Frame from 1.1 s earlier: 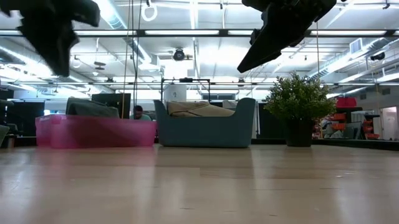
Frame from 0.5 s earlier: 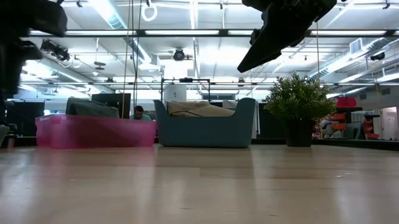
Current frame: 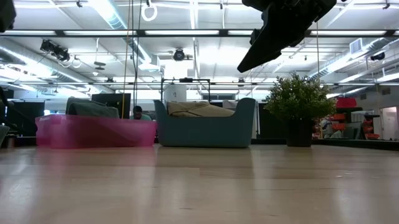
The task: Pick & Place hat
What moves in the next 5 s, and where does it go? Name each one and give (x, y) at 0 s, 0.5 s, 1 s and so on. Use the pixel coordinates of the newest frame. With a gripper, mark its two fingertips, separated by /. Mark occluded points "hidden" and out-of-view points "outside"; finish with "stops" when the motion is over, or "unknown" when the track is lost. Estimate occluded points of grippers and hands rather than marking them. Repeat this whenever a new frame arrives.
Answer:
dark green cap: (2, 136) (2, 139) (3, 141) (27, 113) (70, 73) (92, 66) (98, 82) (92, 97) (90, 106) (93, 106) (96, 109)
robot's left gripper: outside outside outside outside (102, 68)/(102, 68) (116, 65)/(117, 65) (118, 87)/(118, 88) (105, 117)/(105, 118) (109, 122)/(108, 125) (116, 86)/(116, 92) (79, 88)/(80, 88)
robot's right gripper: (244, 64)/(240, 70) (243, 63)/(239, 69) (243, 63)/(239, 69) (242, 62)/(238, 68) (238, 57)/(234, 64) stops

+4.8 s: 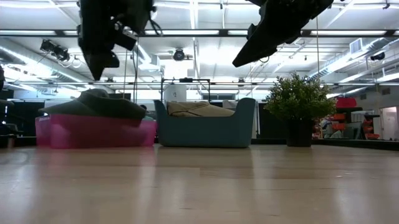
dark green cap: (93, 106) (100, 112) (111, 109) (115, 108) stops
robot's left gripper: (96, 76)/(97, 80) (76, 115)/(76, 115) (83, 120)/(83, 120) (102, 72)/(102, 72) (105, 47)/(105, 47) (101, 52)/(101, 52) (93, 44)/(93, 44) (89, 40)/(89, 40) (91, 45)/(91, 45) (95, 48)/(95, 48) (95, 48)/(95, 48)
robot's right gripper: (239, 59)/(235, 65) (239, 58)/(234, 64) (238, 58)/(234, 64) (227, 40)/(223, 48) outside (291, 9)/(283, 17) (305, 26)/(298, 33) (314, 36)/(306, 43) (321, 38)/(312, 45) (326, 41)/(316, 47) (323, 43)/(314, 50)

